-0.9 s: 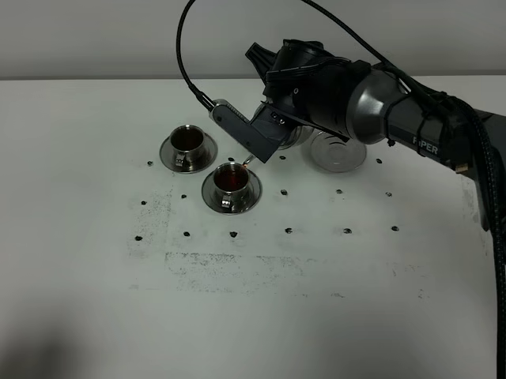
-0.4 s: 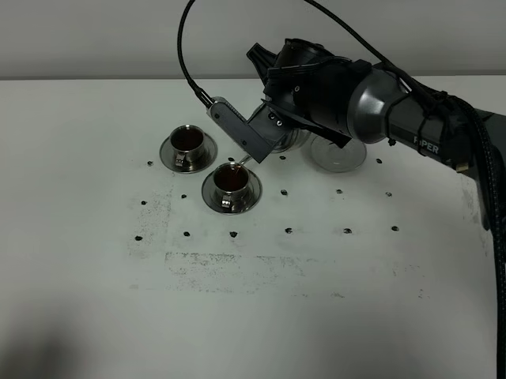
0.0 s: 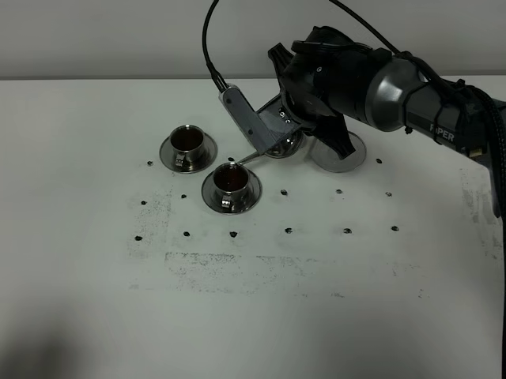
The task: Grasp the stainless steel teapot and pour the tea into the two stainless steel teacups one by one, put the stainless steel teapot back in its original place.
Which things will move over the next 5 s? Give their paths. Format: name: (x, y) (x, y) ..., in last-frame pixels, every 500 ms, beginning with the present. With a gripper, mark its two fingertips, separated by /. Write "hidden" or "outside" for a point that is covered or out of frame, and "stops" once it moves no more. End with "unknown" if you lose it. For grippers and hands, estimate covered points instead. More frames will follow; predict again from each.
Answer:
stainless steel teapot: (283, 127) (269, 142) (285, 199) (290, 181) (295, 164) (300, 146) (313, 139) (327, 132) (340, 125) (342, 130) (342, 133)
black robot gripper: (307, 121)/(302, 113) (302, 141)/(301, 133) (314, 212)/(319, 206) (317, 197)/(322, 191) (320, 181)/(325, 175) (323, 166)/(329, 160) (333, 157)/(339, 152) (344, 148)/(350, 143) (354, 139)/(360, 135) (354, 144)/(360, 140) (353, 147)/(360, 143)

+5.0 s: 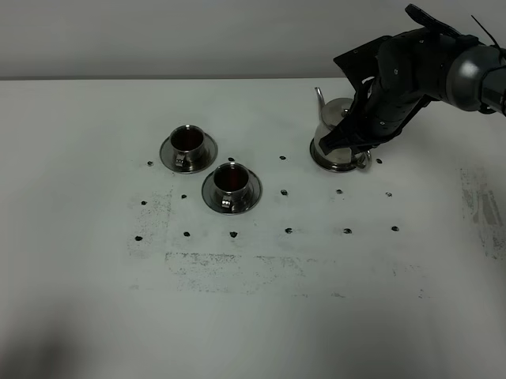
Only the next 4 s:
black robot gripper: (353, 147)/(360, 143) (351, 141)/(368, 134) (373, 141)/(392, 133) (422, 158)/(440, 150) outside outside outside outside outside

